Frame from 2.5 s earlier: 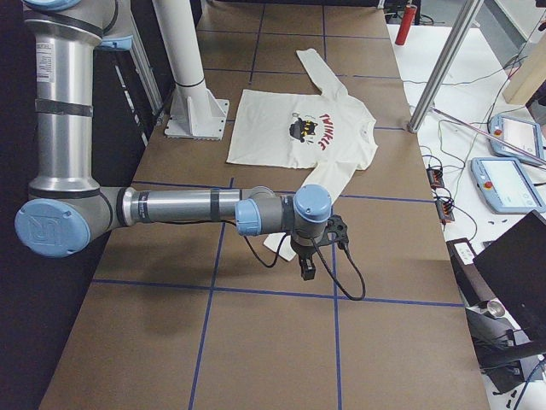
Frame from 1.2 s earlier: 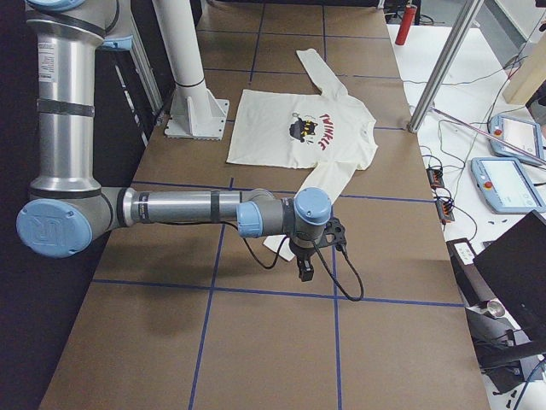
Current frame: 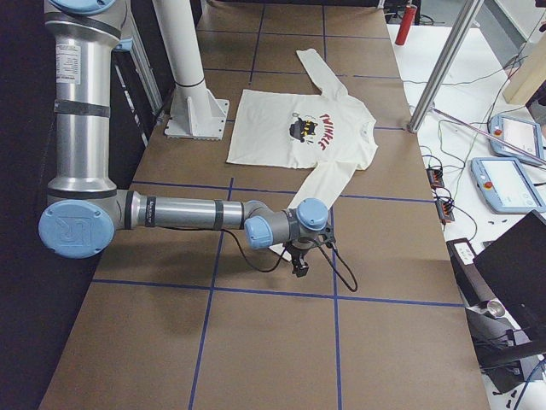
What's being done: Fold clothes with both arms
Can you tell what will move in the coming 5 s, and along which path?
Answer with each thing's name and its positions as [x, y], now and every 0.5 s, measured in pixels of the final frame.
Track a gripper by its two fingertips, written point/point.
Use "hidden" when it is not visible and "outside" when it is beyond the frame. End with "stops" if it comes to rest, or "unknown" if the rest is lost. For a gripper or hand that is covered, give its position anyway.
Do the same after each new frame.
robot's right gripper: [286, 247]/[295, 271] [296, 240]/[296, 263] [296, 245]/[292, 267] [293, 246]/[289, 263] [290, 249]/[287, 263] [290, 250]/[287, 263] [289, 252]/[287, 263] [289, 254]/[289, 254] [299, 209]/[299, 209] [310, 141]/[309, 141] [315, 87]/[315, 87]

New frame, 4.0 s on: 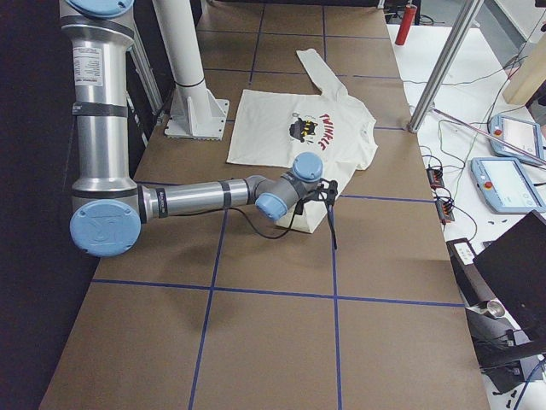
robot's left gripper: outside outside outside outside outside [305, 2]/[302, 6] [314, 28]/[313, 35] [318, 38]/[317, 45] [314, 46]/[313, 52] [312, 49]/[311, 54] [311, 52]/[311, 52]
robot's right gripper: [300, 206]/[300, 206] [310, 138]/[310, 138] [315, 86]/[315, 86] [308, 79]/[308, 79] [306, 78]/[305, 81] [311, 76]/[307, 88] [312, 93]/[305, 110] [311, 111]/[303, 130] [308, 117]/[300, 136] stops

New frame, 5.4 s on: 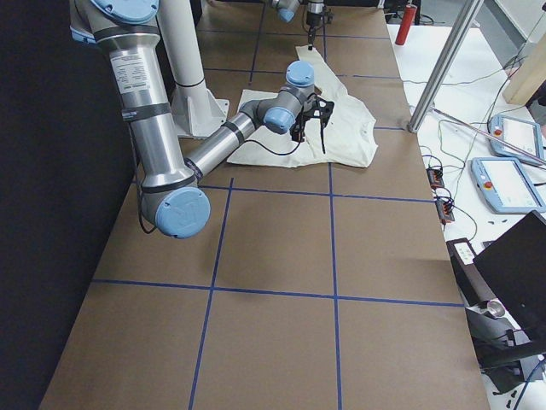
robot's left gripper: [310, 51]/[310, 51] [320, 56]/[320, 56] [317, 94]/[317, 94] [312, 136]/[312, 136] [310, 145]/[311, 147] [307, 133]/[310, 137] [316, 87]/[315, 91] [319, 68]/[317, 73] stops
robot's right gripper: [307, 120]/[300, 140] [307, 143]/[301, 165] [306, 161]/[302, 183] [305, 165]/[301, 188] [305, 165]/[300, 188] [299, 162]/[295, 184] [284, 151]/[276, 169] [258, 145]/[247, 160] [245, 147]/[236, 159] [238, 153]/[229, 164] [235, 156]/[227, 166]

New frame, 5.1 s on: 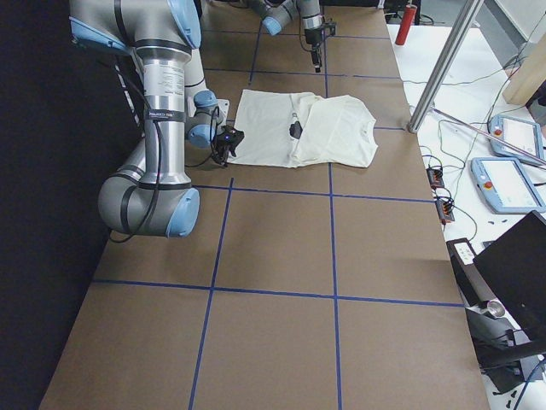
robot's left gripper: [320, 68]/[318, 73] [320, 68]/[318, 73] [318, 69]/[317, 74] [284, 76]/[286, 81] [257, 86]/[259, 91] [250, 87]/[253, 93] [246, 88]/[249, 94] [246, 88]/[248, 94] [244, 89]/[246, 95] [245, 92]/[245, 92] [239, 85]/[239, 85]
robot's right gripper: [235, 157]/[227, 166] [232, 159]/[227, 165] [230, 159]/[230, 159] [235, 153]/[235, 154] [237, 152]/[237, 152] stops

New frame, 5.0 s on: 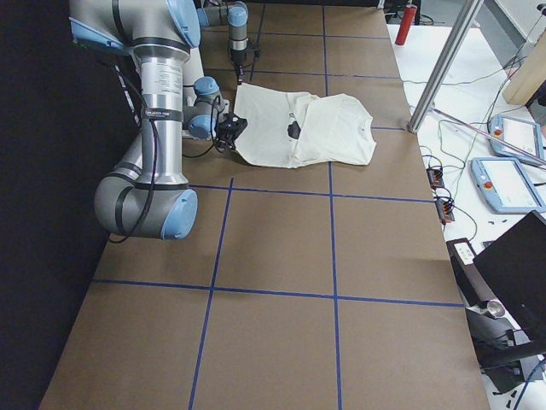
white long-sleeved shirt: [301, 128] [297, 124] [301, 124] [311, 126] [320, 125] [326, 125] stops
robot's left gripper: [240, 85]/[240, 85] [231, 75]/[231, 76] [248, 71]/[248, 71] [281, 74]/[281, 74] [320, 77]/[320, 77] [338, 83]/[338, 83] [341, 85]/[342, 85] stops
robot's right gripper: [234, 149]/[234, 149] [230, 141]/[230, 141] [244, 139]/[244, 140] [276, 139]/[276, 140] [322, 147]/[322, 148] [345, 156]/[345, 156] [354, 157]/[353, 157] [358, 153]/[357, 156] [349, 139]/[343, 151] [315, 144]/[304, 159] [306, 152]/[296, 163]

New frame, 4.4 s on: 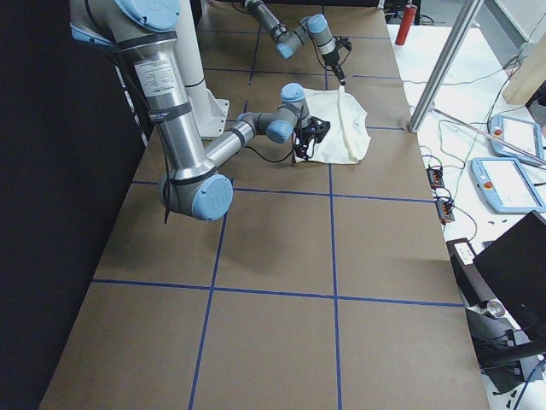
white long-sleeved shirt: [330, 125] [330, 125] [330, 125] [328, 126] [317, 131] [307, 137] [291, 141] [276, 145] [268, 147] stops
robot's left gripper: [341, 82]/[344, 85] [342, 81]/[344, 84] [342, 80]/[344, 83] [342, 79]/[344, 83] [342, 76]/[345, 80] [336, 73]/[339, 75] [317, 77]/[320, 79] [295, 89]/[298, 90] [280, 96]/[284, 99] [273, 102]/[276, 105] [277, 102]/[281, 105]
robot's right gripper: [317, 144]/[307, 159] [307, 151]/[297, 163] [303, 155]/[294, 164] [298, 158]/[294, 163] [291, 157]/[290, 158] [255, 144]/[255, 145] [209, 136]/[208, 136] [236, 133]/[222, 144] [265, 136]/[248, 148] [270, 140]/[253, 153] [270, 143]/[253, 155]

